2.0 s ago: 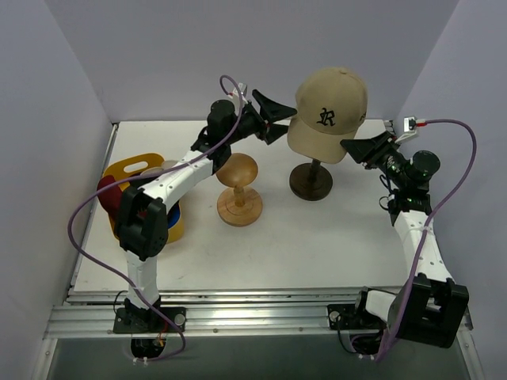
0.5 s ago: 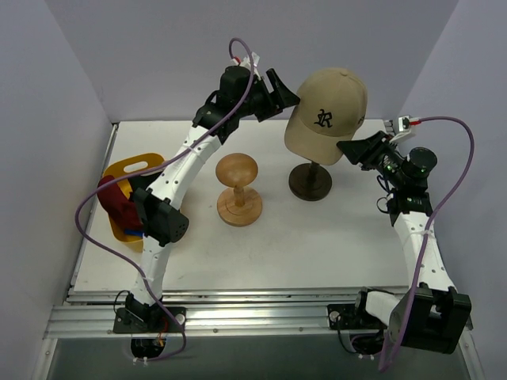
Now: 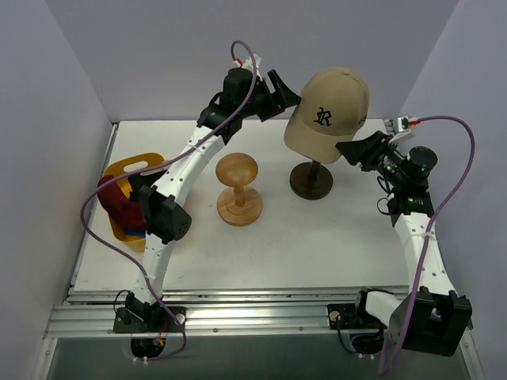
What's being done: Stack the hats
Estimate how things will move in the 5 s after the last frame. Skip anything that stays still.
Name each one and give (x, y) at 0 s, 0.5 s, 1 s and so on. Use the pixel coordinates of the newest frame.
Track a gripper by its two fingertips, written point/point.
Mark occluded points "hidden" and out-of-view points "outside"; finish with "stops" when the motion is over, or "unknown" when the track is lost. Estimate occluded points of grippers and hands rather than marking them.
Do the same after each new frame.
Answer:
dark red bucket hat: (131, 206) (131, 206) (131, 206) (131, 206) (131, 206) (130, 206) (123, 199) (116, 190) (162, 190) (206, 208) (214, 227)
robot's left gripper: (284, 110)/(301, 100) (274, 113)/(291, 103) (179, 123)/(205, 113) (122, 181)/(150, 167) (137, 187)/(164, 179) (87, 197)/(112, 178) (107, 214)/(126, 198) (113, 186)/(113, 186) (157, 183)/(157, 183) (196, 208)/(196, 208) (196, 227)/(196, 227)
robot's right gripper: (338, 144)/(347, 146) (343, 143)/(356, 145) (360, 139)/(376, 142) (260, 169)/(278, 162) (276, 201)/(293, 190) (287, 209)/(304, 196) (286, 213)/(303, 199) (275, 205)/(292, 191) (225, 192)/(242, 170) (221, 209)/(231, 178) (226, 216)/(236, 182)

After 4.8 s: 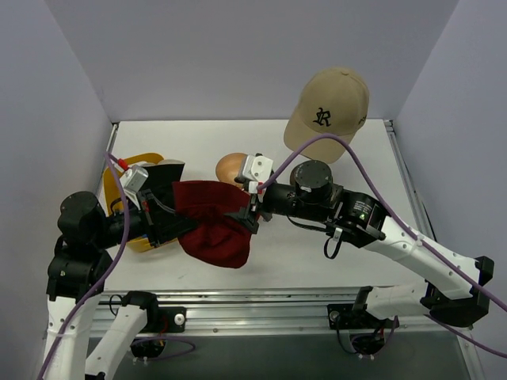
dark red bucket hat: (212, 222) (216, 233) (214, 225) (200, 186) (196, 176) (207, 181) (204, 186) (210, 191) (203, 184) (201, 174) (201, 166)
robot's left gripper: (198, 220)/(198, 220) (197, 232)/(197, 232) (197, 229)/(197, 229) (153, 182)/(171, 179) (160, 191)/(179, 187) (173, 188)/(187, 183) (175, 183)/(187, 178) (186, 183)/(191, 180) (181, 170)/(181, 170) (174, 160)/(174, 160) (184, 153)/(184, 153)
robot's right gripper: (224, 213)/(234, 180) (228, 211)/(237, 177) (224, 210)/(224, 206) (212, 182)/(213, 179) (202, 168)/(204, 166) (200, 169)/(202, 167) (202, 173)/(203, 170) (201, 174)/(203, 171) (207, 177)/(208, 174) (222, 164)/(224, 162) (228, 162)/(230, 160)

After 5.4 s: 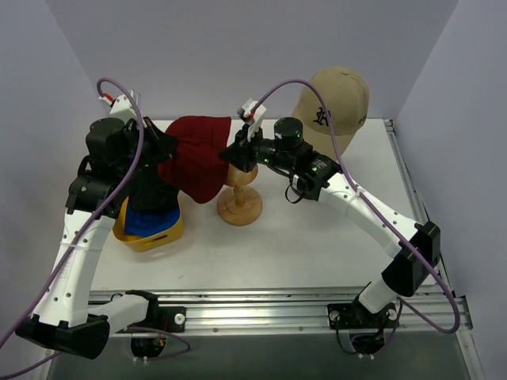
dark red bucket hat: (196, 158) (224, 163) (239, 169) (242, 173) (240, 180) (238, 187) stops
robot's left gripper: (176, 140)/(176, 140) (210, 147)/(210, 147) (235, 153)/(235, 153) (240, 152)/(240, 152) (237, 158)/(250, 161) (232, 153)/(250, 156) (246, 161)/(262, 163) (242, 167)/(259, 169) (111, 154)/(129, 140) (121, 185)/(136, 170) (123, 194)/(139, 179)
robot's right gripper: (221, 155)/(222, 152) (245, 168)/(247, 166) (257, 175)/(263, 170) (261, 187)/(270, 178) (274, 188)/(283, 180) (280, 188)/(289, 179) (286, 190)/(295, 181) (289, 192)/(299, 182) (286, 198)/(295, 188) (284, 202)/(293, 192) (285, 203)/(294, 193)

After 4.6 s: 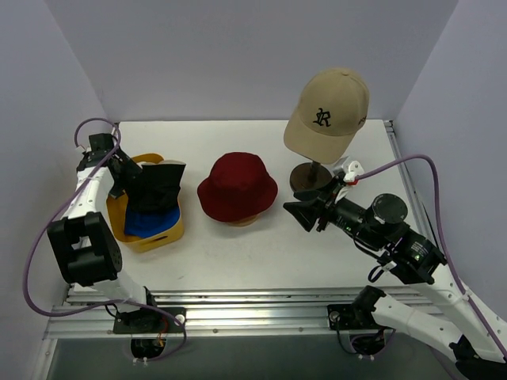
black bucket hat with beige lining: (154, 186) (153, 186) (151, 183) (150, 173) (144, 168) (138, 172) (135, 182) (132, 186) (131, 183) (131, 180) (133, 179)
robot's left gripper: (123, 192)/(139, 177) (127, 198)/(142, 183) (136, 192)/(136, 192) (114, 153)/(114, 153) (105, 158)/(105, 158) (90, 170)/(104, 159) (136, 179)/(157, 170) (148, 214)/(167, 209) (153, 225)/(173, 223) (151, 231)/(171, 229) (158, 232)/(158, 232)

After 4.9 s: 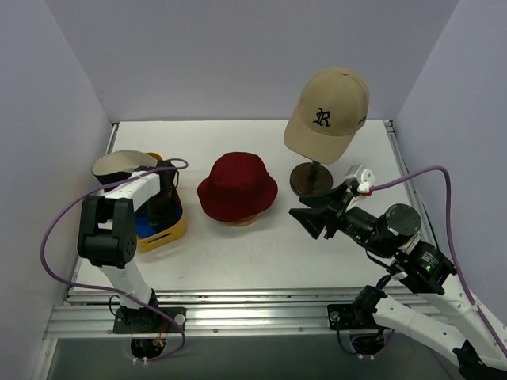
black bucket hat with beige lining: (131, 178) (141, 181) (143, 182) (142, 180) (124, 144) (161, 155) (189, 150) (208, 136) (219, 131) (223, 124) (223, 117)
robot's left gripper: (160, 235)/(160, 235) (140, 189)/(140, 189) (121, 205)/(138, 194) (137, 194)/(143, 190) (111, 144)/(111, 144) (157, 158)/(157, 158) (172, 142)/(172, 142) (193, 118)/(193, 118) (195, 101)/(195, 101) (205, 102)/(205, 102) (202, 80)/(202, 80)
robot's right gripper: (289, 208)/(298, 197) (289, 209)/(298, 197) (289, 209)/(298, 197) (288, 208)/(296, 197) (276, 196)/(285, 186) (203, 172)/(216, 158) (220, 153)/(237, 143) (271, 153)/(289, 143) (286, 159)/(304, 148) (285, 163)/(303, 151) (286, 164)/(304, 153)

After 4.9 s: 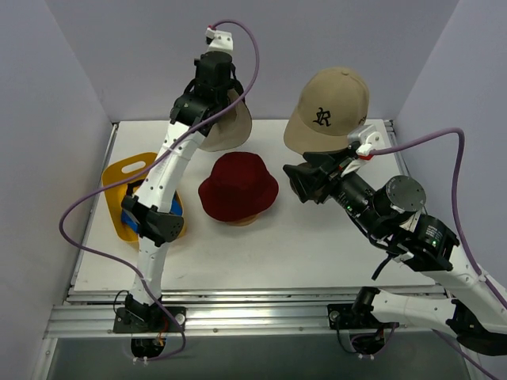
black bucket hat with beige lining: (221, 115) (230, 129) (240, 142) (234, 153) (228, 164) (228, 165) (228, 165) (228, 165) (228, 165) (230, 166) (234, 166)
robot's left gripper: (203, 80)/(203, 80) (215, 122)/(215, 122) (220, 136)/(220, 136) (221, 175)/(221, 175) (232, 190)/(233, 191) (234, 192)/(236, 193) (234, 192)/(235, 193) (234, 193)/(235, 194) (233, 193)/(235, 194) (233, 193)/(237, 195) (222, 181)/(233, 187)
robot's right gripper: (285, 164)/(303, 153) (287, 166)/(304, 154) (284, 172)/(301, 160) (261, 181)/(278, 170) (261, 181)/(276, 179) (256, 177)/(270, 182) (250, 175)/(263, 182) (259, 166)/(267, 172) (255, 169)/(264, 176) (262, 175)/(264, 176) (273, 179)/(275, 181)

